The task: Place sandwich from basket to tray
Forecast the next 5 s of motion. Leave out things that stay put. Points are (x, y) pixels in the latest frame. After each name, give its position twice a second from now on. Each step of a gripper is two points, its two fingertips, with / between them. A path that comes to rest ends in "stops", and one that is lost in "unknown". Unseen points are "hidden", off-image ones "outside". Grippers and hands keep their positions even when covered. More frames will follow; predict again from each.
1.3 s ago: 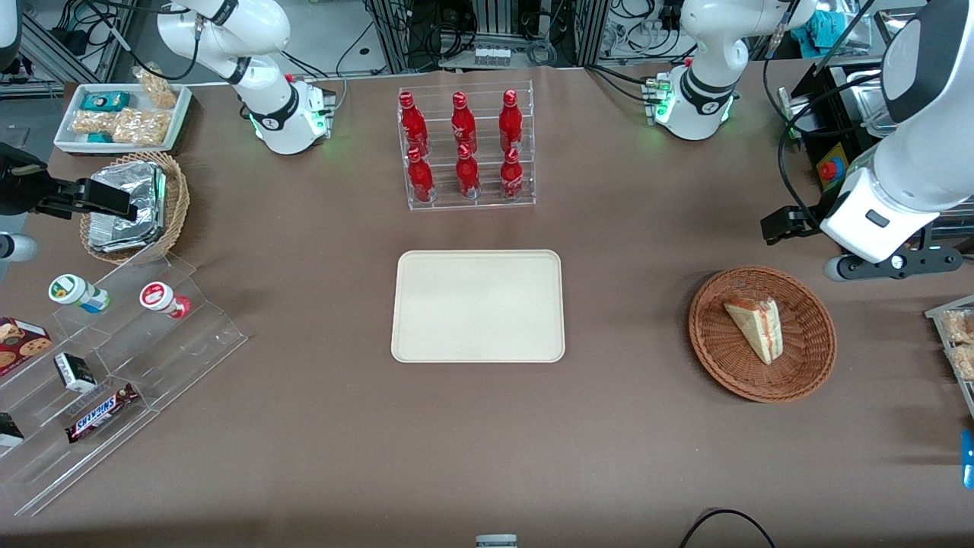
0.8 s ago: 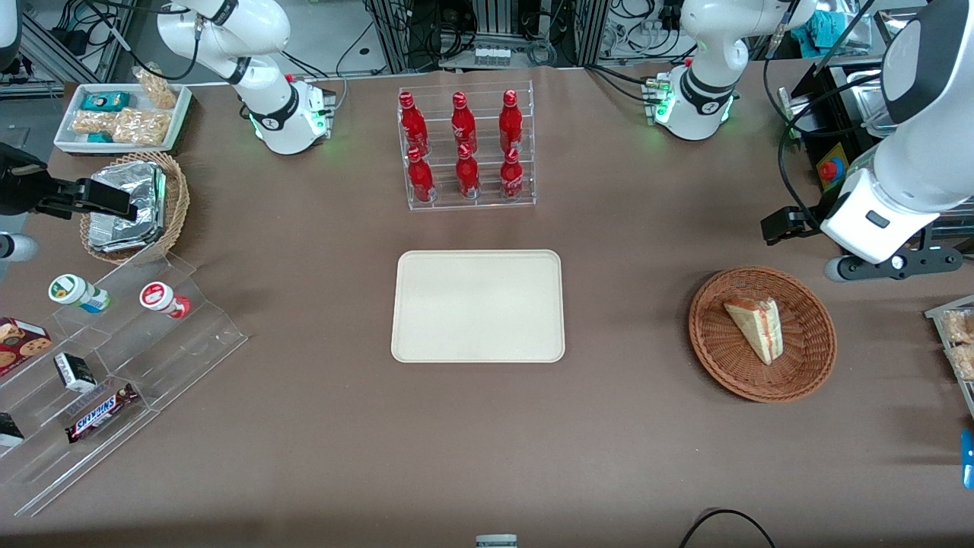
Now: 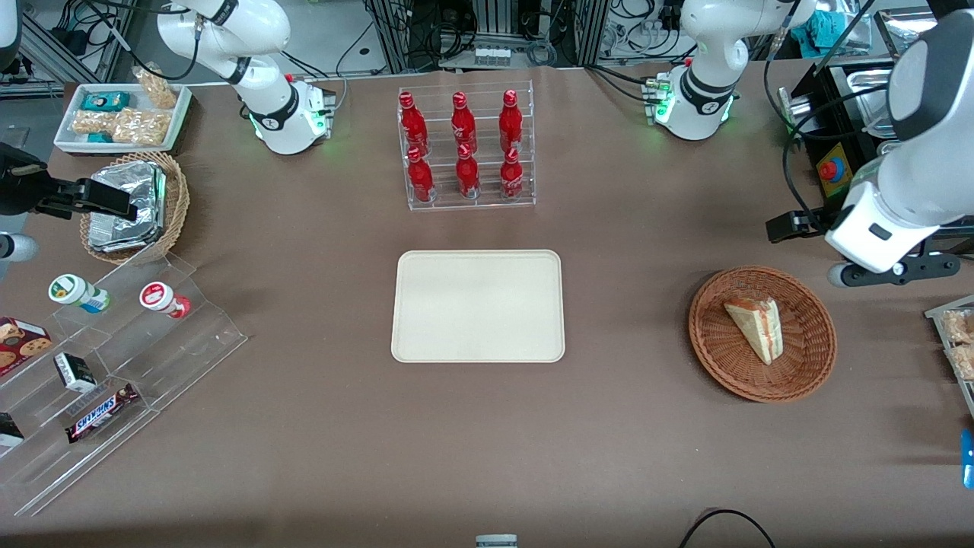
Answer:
triangular sandwich: (758, 327) (758, 327) (758, 327) (758, 327) (758, 327) (751, 322) (714, 311) (630, 298) (551, 292) (489, 288) (489, 290)
gripper: (775, 237)/(835, 229) (766, 266)/(818, 256) (749, 302)/(792, 291) (742, 312)/(780, 301) (740, 320)/(769, 311) (751, 319)/(760, 316) (718, 295)/(725, 293) (614, 268)/(622, 268) (504, 268)/(514, 269) (481, 273)/(493, 274) (469, 274)/(506, 277)

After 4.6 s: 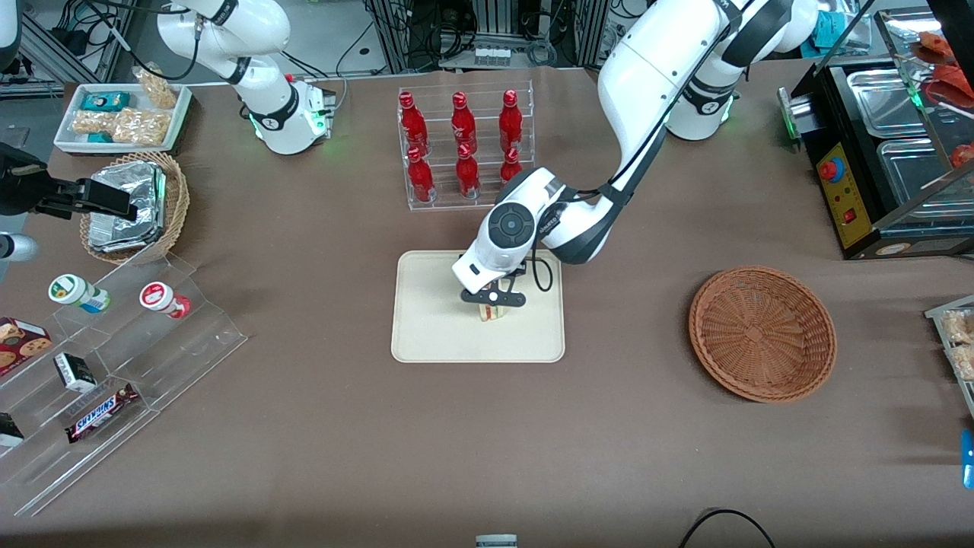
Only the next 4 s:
gripper: (479, 274)/(496, 275) (469, 275)/(507, 277) (494, 283)/(537, 282) (610, 268)/(660, 260) (727, 223)/(783, 220) (788, 183)/(851, 179) (797, 195)/(861, 191) stops

